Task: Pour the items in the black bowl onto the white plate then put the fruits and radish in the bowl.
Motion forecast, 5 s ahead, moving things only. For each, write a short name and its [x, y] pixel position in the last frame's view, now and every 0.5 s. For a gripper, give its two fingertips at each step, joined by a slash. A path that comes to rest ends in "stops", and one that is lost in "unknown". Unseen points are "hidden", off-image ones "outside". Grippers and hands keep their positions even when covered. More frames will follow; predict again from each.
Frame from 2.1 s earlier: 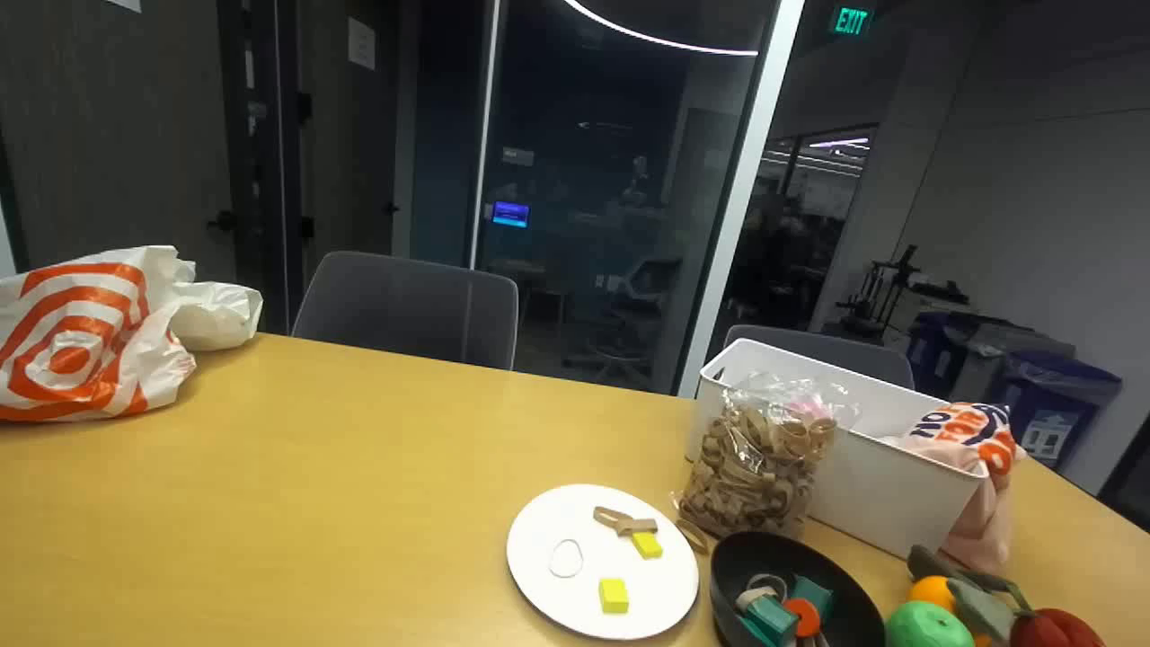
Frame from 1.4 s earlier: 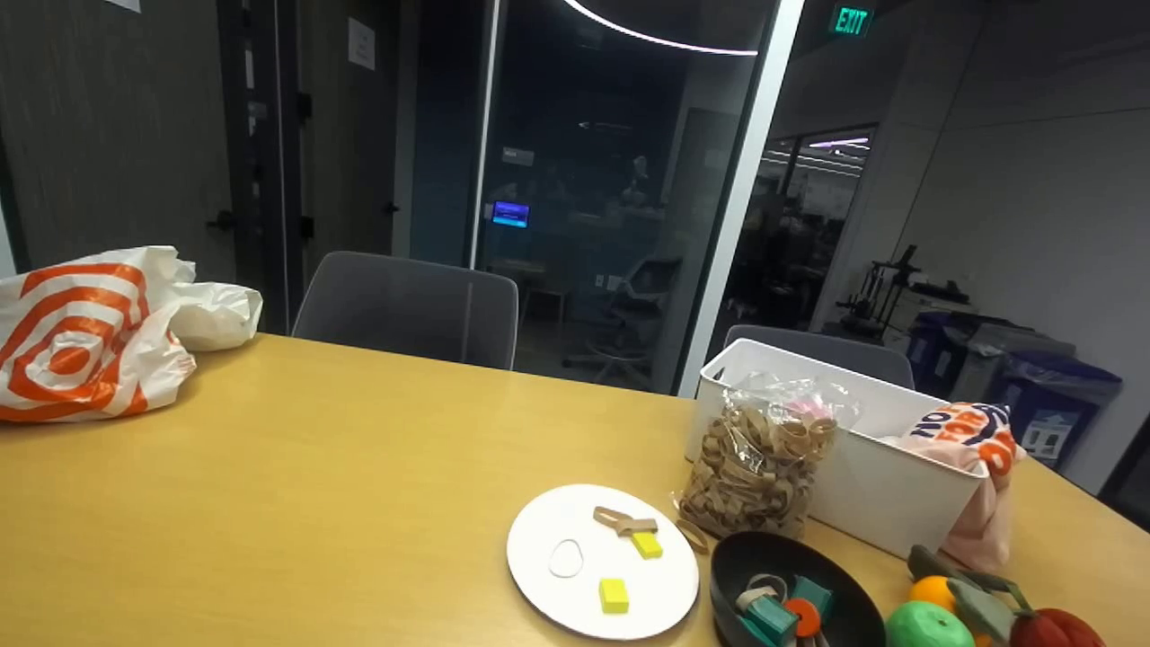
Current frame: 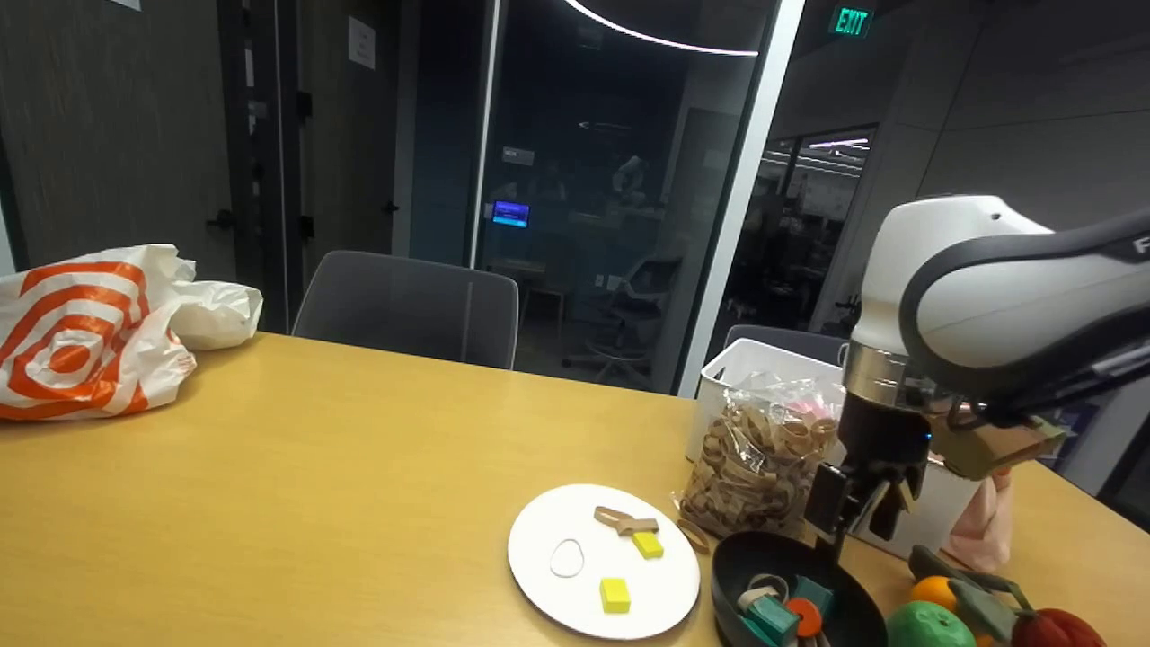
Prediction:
black bowl: [796, 600] [796, 600] [796, 600] [796, 600] [797, 600] [798, 600] [791, 592] [794, 585] [827, 598] [805, 595] [757, 551]
small green block: [756, 629] [756, 629] [756, 629] [757, 629] [757, 629] [758, 629] [743, 606] [733, 586] [760, 616] [738, 619] [702, 576]
green block: [773, 618] [773, 618] [773, 618] [773, 618] [773, 618] [774, 618] [768, 605] [770, 594] [801, 612] [778, 609] [733, 561]
green block: [810, 598] [810, 598] [810, 598] [811, 599] [814, 599] [817, 600] [818, 605] [830, 613] [870, 623] [850, 621] [795, 589]
round orange block: [801, 616] [801, 616] [801, 616] [801, 616] [802, 616] [803, 616] [795, 610] [796, 606] [834, 623] [813, 617] [766, 567]
tan rubber bands: [762, 591] [762, 591] [762, 591] [762, 591] [763, 591] [765, 591] [772, 586] [788, 581] [813, 589] [792, 582] [748, 535]
gripper: [878, 535]/[829, 559] [866, 512]/[818, 522] [865, 515]/[817, 523] [857, 557]/[808, 566] [840, 578]/[792, 577] [814, 580]/[791, 576] [810, 586]/[805, 585] [842, 598]/[837, 597] [887, 592]/[881, 592] [856, 586]/[850, 588] [791, 522]/[786, 525]

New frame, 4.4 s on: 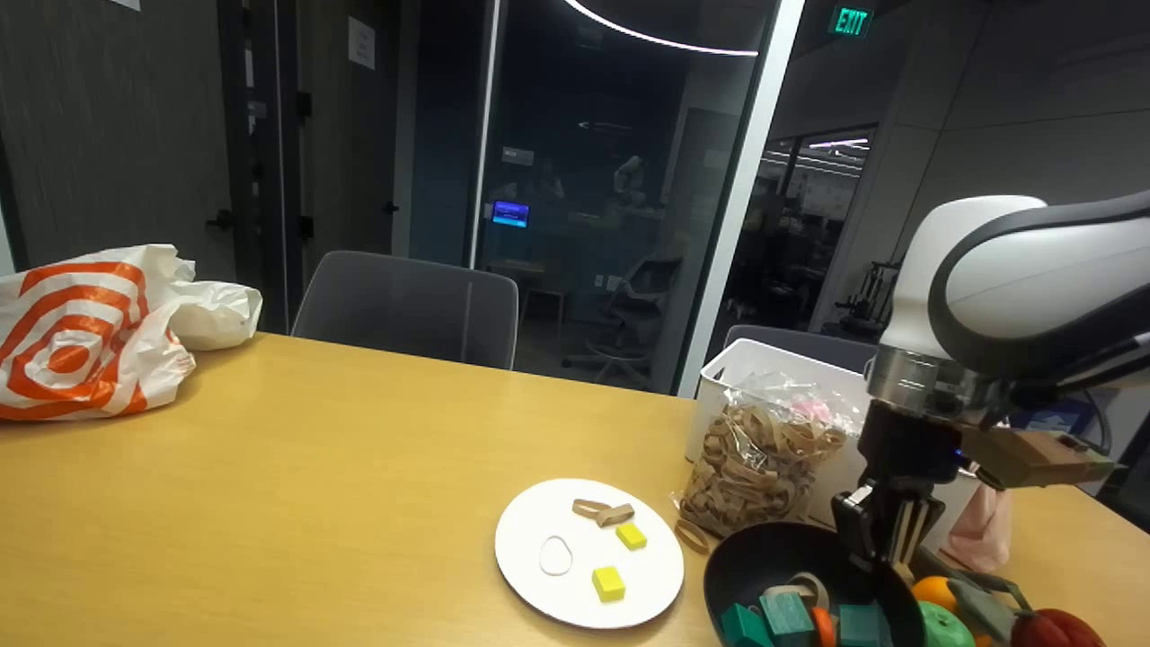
black bowl: [814, 604] [767, 560] [720, 516] [685, 490] [652, 466] [629, 453] [623, 444] [631, 427] [638, 414] [650, 417] [654, 397]
small green block: [746, 627] [709, 584] [673, 541] [642, 513] [612, 487] [591, 473] [584, 470] [597, 492] [614, 550] stops
green block: [787, 618] [742, 570] [698, 522] [668, 498] [642, 478] [623, 466] [617, 458] [616, 448] [597, 483] [572, 572] [557, 573]
green block: [861, 627] [806, 595] [751, 563] [699, 539] [646, 516] [617, 496] [613, 485] [614, 480] [589, 506] [553, 549] [553, 548]
round orange block: [823, 627] [776, 577] [729, 526] [695, 513] [663, 505] [637, 494] [632, 485] [639, 468] [680, 506] [774, 634] hidden
tan rubber bands: [801, 591] [757, 544] [712, 497] [680, 475] [650, 458] [630, 446] [626, 440] [630, 430] [625, 436] [635, 463] [638, 446]
gripper: [868, 589]/[862, 590] [801, 540]/[795, 542] [771, 470]/[766, 474] [728, 449]/[723, 453] [701, 417]/[695, 421] [679, 406]/[674, 410] [675, 398]/[669, 401] [688, 384]/[681, 387] [700, 378]/[691, 381] [711, 371]/[703, 373] [713, 376]/[705, 378]

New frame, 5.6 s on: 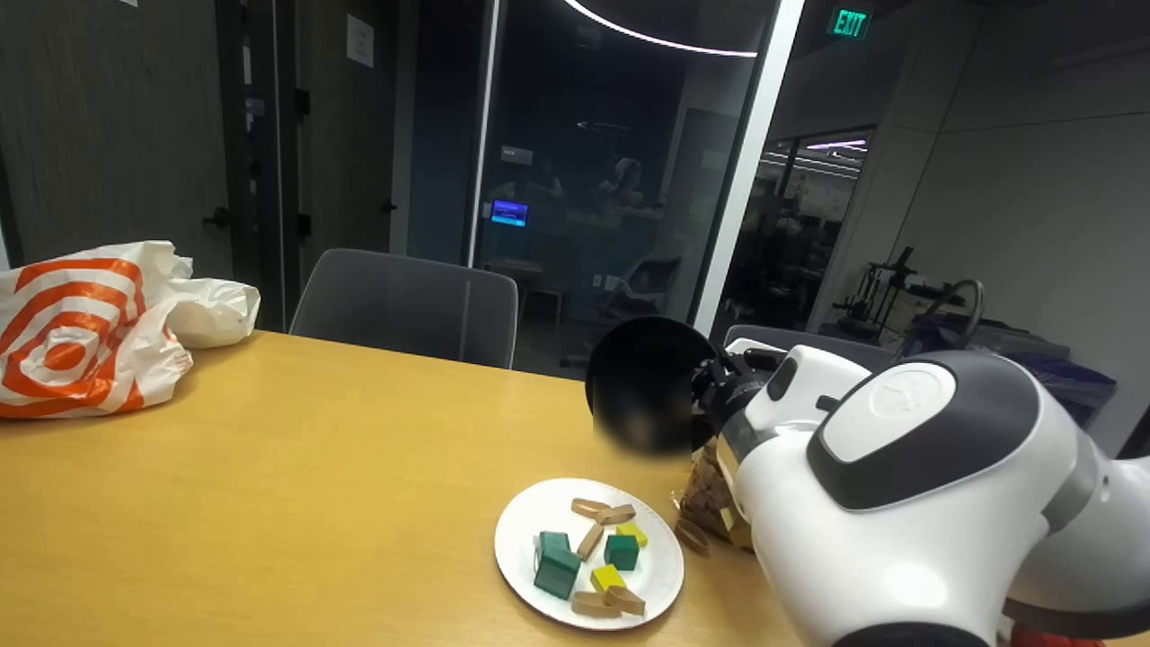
black bowl: [654, 386] [651, 406] [656, 424] [673, 347] [652, 387] [671, 376] [699, 402] [748, 437] [780, 511] [811, 585] [846, 628]
tan rubber bands: [636, 433] [635, 454] [641, 473] [652, 395] [600, 505] [597, 546] [597, 546] [596, 546] stops
gripper: [712, 351]/[706, 353] [707, 363]/[699, 366] [708, 379]/[701, 383] [739, 305]/[731, 307] [710, 345]/[702, 350] [729, 327]/[720, 331] [753, 356]/[745, 358] [797, 406]/[790, 408] [784, 503]/[777, 505] [801, 594]/[797, 595] [926, 645]/[922, 645]

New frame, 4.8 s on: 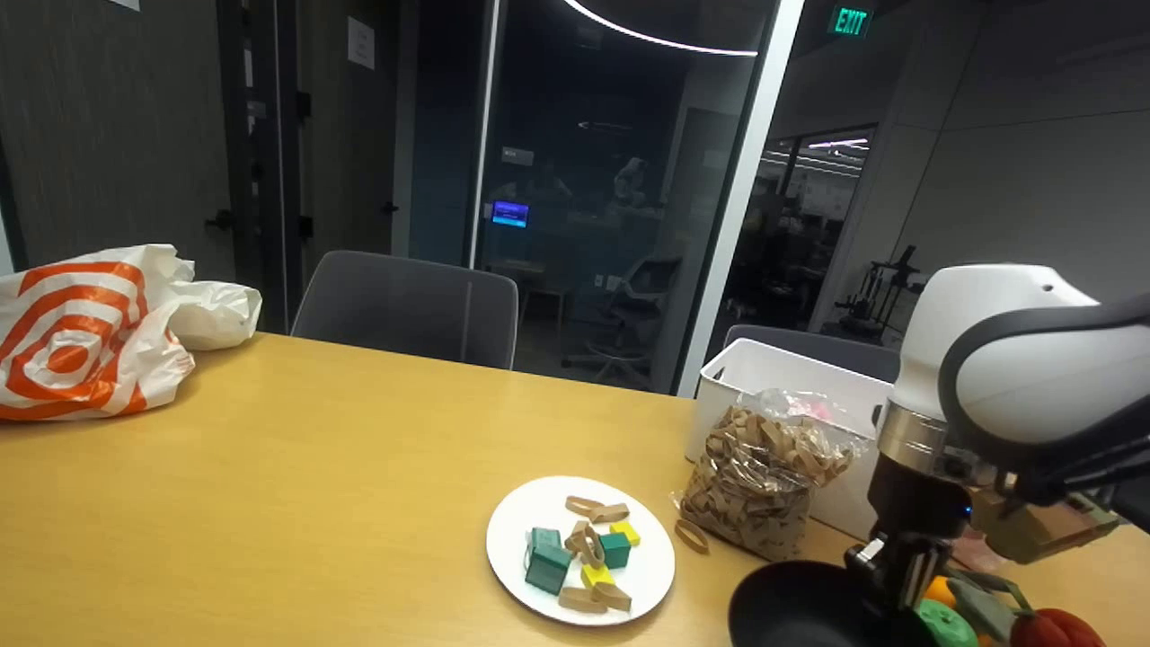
black bowl: [830, 629] [869, 626] [838, 618] [803, 614] [789, 617] stops
gripper: [879, 630]/[874, 632] [918, 620]/[915, 622] [876, 626]/[873, 627] [838, 620]/[835, 622] [836, 625]/[823, 632] [862, 597]/[825, 613] [927, 595]/[872, 599] [941, 594]/[881, 602] [960, 617]/[896, 630] [961, 633]/[906, 645] [941, 600]/[886, 610]

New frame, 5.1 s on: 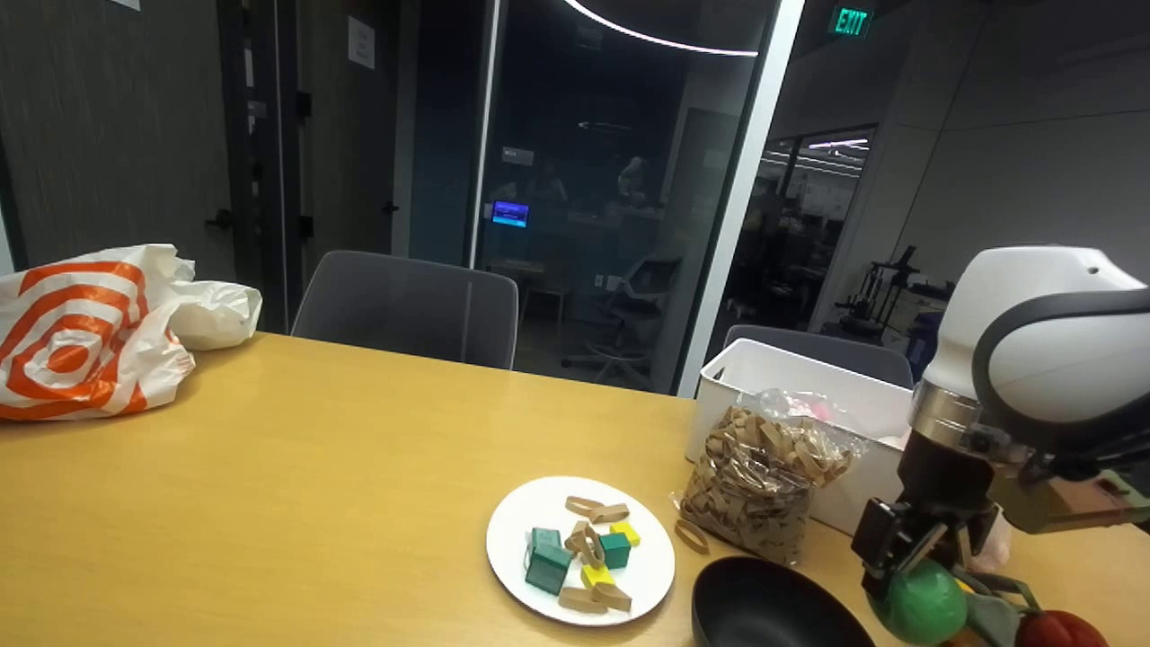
green apple: [918, 600] [871, 583] [841, 600] [779, 622] [750, 636] stops
orange fruit: [942, 606] [942, 606] [942, 606] [942, 606] [942, 606] [943, 602] [943, 592] [929, 573] [923, 553] [917, 555] [877, 603]
red plush radish with green leaves: [1017, 615] [1017, 615] [1017, 615] [1017, 615] [1017, 615] [1018, 615] [1019, 615] [1005, 613] [988, 615] stops
gripper: [927, 584]/[875, 594] [876, 562]/[836, 579] [843, 576]/[809, 603] [852, 572]/[814, 597] [942, 573]/[884, 574] [951, 574]/[890, 581] [964, 579]/[903, 589] [947, 583]/[901, 588] [930, 552]/[890, 550] [935, 572]/[912, 576] [887, 618]/[874, 641]

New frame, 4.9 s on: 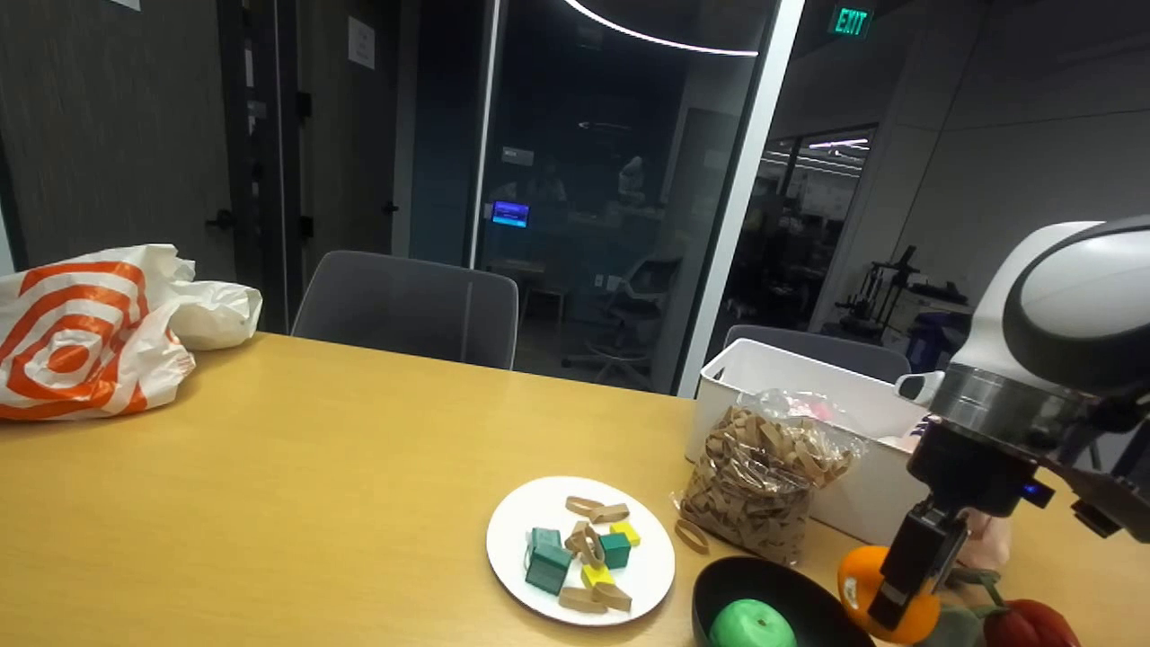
orange fruit: [888, 593] [849, 628] [833, 636] [819, 642] stops
red plush radish with green leaves: [983, 622] [983, 622] [983, 622] [983, 622] [983, 622] [984, 621] [987, 617] [992, 614] [981, 605] [928, 576] [878, 569]
gripper: [899, 604]/[884, 622] outside [831, 634]/outside [838, 603]/[817, 644] [929, 565]/[885, 583] [1027, 567]/[957, 575] [1097, 627]/[1004, 628] outside/[1017, 645] [1044, 600]/[1031, 599] [979, 543]/[968, 542] [912, 546]/[905, 547]

